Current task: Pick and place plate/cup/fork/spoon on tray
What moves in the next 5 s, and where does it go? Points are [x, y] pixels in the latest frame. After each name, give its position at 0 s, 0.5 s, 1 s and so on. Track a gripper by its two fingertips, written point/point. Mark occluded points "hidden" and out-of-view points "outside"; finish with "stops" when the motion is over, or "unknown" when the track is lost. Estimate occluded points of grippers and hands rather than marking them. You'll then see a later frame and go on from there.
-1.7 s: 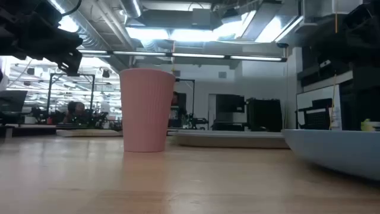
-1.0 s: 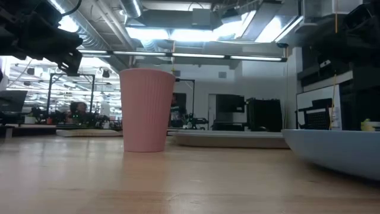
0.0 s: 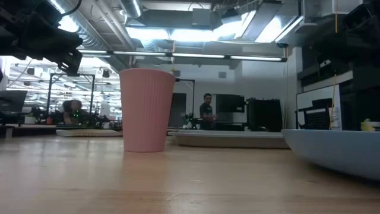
robot's left gripper: [81, 42]/[78, 40] [83, 42]/[80, 41] outside outside outside outside outside outside outside outside outside
robot's right gripper: [324, 43]/[315, 49] [319, 43]/[312, 50] [306, 48]/[301, 54] [298, 53]/[296, 59] stops

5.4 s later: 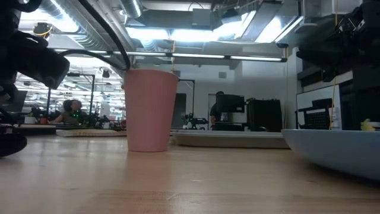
pink ribbed cup: [150, 110] [194, 118] [239, 126] [245, 127] [242, 127] [242, 127] [242, 127] [242, 127] [242, 127] [221, 127] [214, 109]
metal spoon: [6, 146] [46, 153] [87, 160] [95, 161] stops
robot's left gripper: outside [93, 135]/[93, 135] [89, 138]/[89, 138] [134, 90]/[134, 90] [102, 65]/[102, 65] [115, 56]/[115, 56] [118, 63]/[118, 63] [118, 64]/[118, 64] [116, 70]/[116, 70] [116, 70]/[116, 70] [113, 78]/[113, 78]
robot's right gripper: [300, 52]/[297, 57] [300, 52]/[297, 58] [300, 54]/[297, 59] [313, 16]/[307, 24] [286, 5]/[280, 12] [244, 81]/[239, 80] [301, 47]/[287, 47] [290, 91]/[279, 82] [276, 101]/[267, 92] [250, 109]/[244, 102] [237, 83]/[237, 83]

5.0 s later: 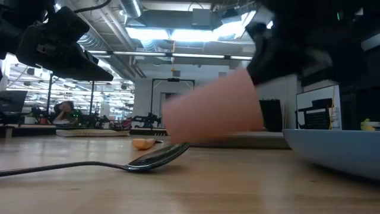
pink ribbed cup: [214, 109] [175, 8] [201, 85] [206, 115] [209, 105] [210, 114] [210, 116] [210, 116] [209, 116] [206, 115] [206, 113]
robot's right gripper: [237, 83]/[237, 83] [198, 9]/[198, 9] [216, 84]/[216, 84] [219, 107]/[219, 107] [223, 97]/[223, 97] [224, 107]/[225, 108] [221, 107]/[222, 108] [223, 107]/[224, 107] [223, 107]/[224, 107] [217, 106]/[218, 107] [219, 101]/[219, 101]

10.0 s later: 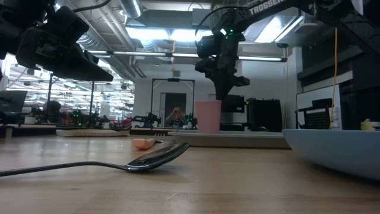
robot's right gripper: [218, 103]/[220, 104] [217, 103]/[218, 104] [212, 102]/[214, 103] [213, 103]/[214, 103] [214, 98]/[218, 100] [221, 56]/[224, 58] [248, 23]/[248, 30] outside/[298, 8] [314, 25]/[312, 28] outside outside

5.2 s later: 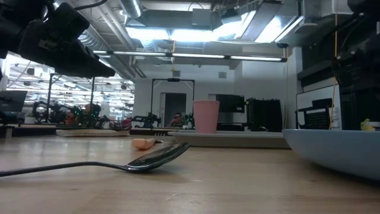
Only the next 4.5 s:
blue plate: [353, 153] [356, 152] [347, 157] [330, 158] [254, 50] [275, 79] [277, 109] [289, 119] [295, 120] [297, 120]
robot's right gripper: outside outside outside outside [289, 36]/[289, 36] [319, 70]/[319, 70] [326, 99]/[327, 99] [336, 116]/[339, 116] [338, 116]/[342, 115] [341, 115]/[345, 115]

